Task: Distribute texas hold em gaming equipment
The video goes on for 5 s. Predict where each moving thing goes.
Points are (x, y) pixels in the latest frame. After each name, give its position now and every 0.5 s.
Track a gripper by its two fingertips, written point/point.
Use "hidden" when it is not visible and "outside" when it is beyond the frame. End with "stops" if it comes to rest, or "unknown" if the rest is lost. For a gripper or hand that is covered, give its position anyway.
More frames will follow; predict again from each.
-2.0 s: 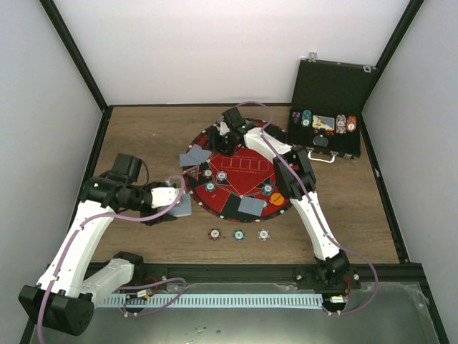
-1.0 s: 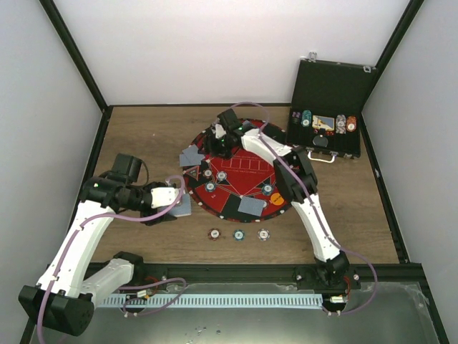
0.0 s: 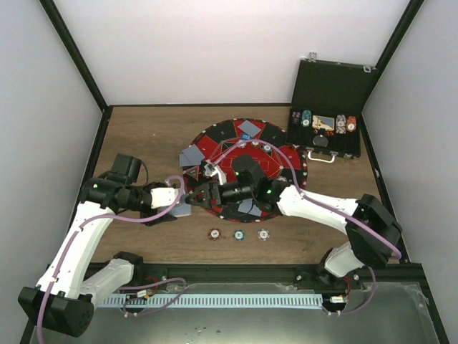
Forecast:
blue-backed playing card: (178, 205) (179, 205) (181, 204) (189, 202) (202, 195) (227, 168) (248, 130) stops
robot's right gripper: (186, 201)/(197, 202) (172, 203)/(182, 204) (173, 202)/(181, 204) (185, 199)/(191, 200) (197, 194)/(198, 194) (233, 161)/(234, 162) (251, 122)/(251, 122) (250, 118)/(254, 121) (258, 111)/(271, 118) (214, 178)/(229, 181) (188, 206)/(201, 206)

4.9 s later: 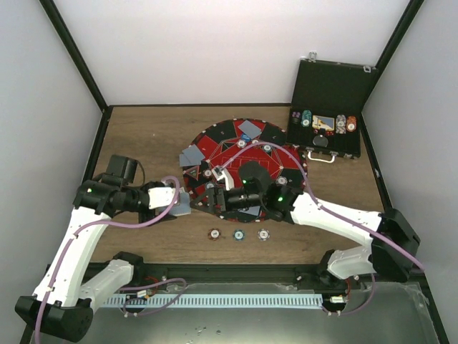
blue-backed playing card: (177, 204) (177, 204) (180, 203) (188, 200) (202, 199) (224, 202) (245, 206) (251, 207) stops
robot's right gripper: (191, 205)/(203, 205) (176, 205)/(188, 206) (170, 205)/(181, 207) (185, 200)/(193, 202) (197, 194)/(198, 194) (237, 182)/(237, 182) (255, 204)/(255, 204) (256, 206)/(258, 207) (256, 196)/(267, 200) (238, 189)/(254, 193) (186, 196)/(200, 197)

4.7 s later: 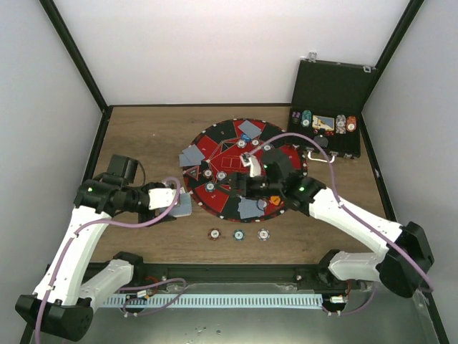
red-pip playing card: (177, 204) (177, 204) (179, 204) (185, 202) (196, 197) (227, 164) (231, 150) hidden hidden hidden (224, 156)
robot's right gripper: (216, 187)/(231, 190) (181, 201)/(195, 202) (171, 206)/(184, 208) (183, 202)/(191, 204) (193, 195)/(194, 196) (226, 164)/(226, 164) (241, 145)/(241, 145) (225, 146)/(226, 145) (222, 160)/(231, 147) (215, 153)/(231, 138) (202, 168)/(221, 163)

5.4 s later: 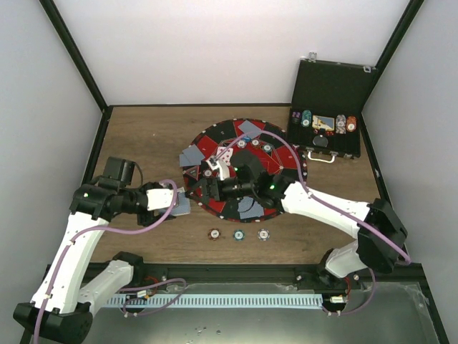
black-pip playing card: (177, 204) (177, 204) (180, 203) (187, 201) hidden hidden hidden hidden hidden hidden (233, 158)
robot's right gripper: (186, 194)/(203, 193) (173, 203)/(187, 204) (171, 203)/(182, 205) (182, 200)/(188, 202) (196, 194)/(196, 194) (223, 151)/(223, 151) (241, 145)/(241, 145) (232, 152)/(233, 151) (224, 164)/(237, 150) (217, 139)/(243, 132) (201, 186)/(219, 186)

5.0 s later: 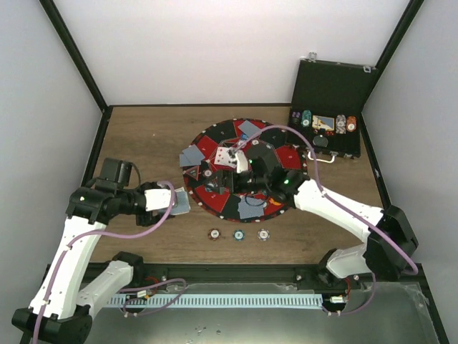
court playing card: (175, 203) (175, 203) (175, 203) (175, 203) (175, 203) (176, 203) (178, 202) (187, 198) (198, 193) (228, 159) hidden
robot's right gripper: (204, 183)/(221, 183) (184, 198)/(198, 199) (169, 204)/(182, 207) (173, 199)/(185, 203) (181, 199)/(190, 202) (168, 202)/(179, 204) (179, 200)/(187, 201) (187, 197)/(189, 197) (202, 190)/(202, 190) (227, 158)/(227, 158) (250, 148)/(250, 148)

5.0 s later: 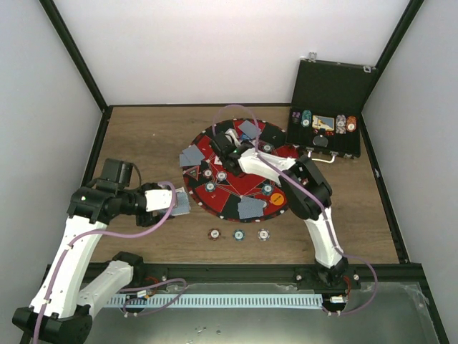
blue-backed playing card: (176, 203) (176, 203) (176, 203) (176, 203) (176, 202) (176, 202) (177, 202) (181, 202) (189, 199) (215, 178) (251, 158)
robot's right gripper: (250, 148)/(250, 148) (238, 161)/(243, 156) (226, 161)/(246, 148) (205, 171)/(226, 170) (188, 198)/(205, 199) (176, 201)/(190, 202) (170, 201)/(182, 204) (182, 201)/(190, 203) (192, 196)/(193, 196) (212, 180)/(212, 180) (261, 153)/(261, 153)

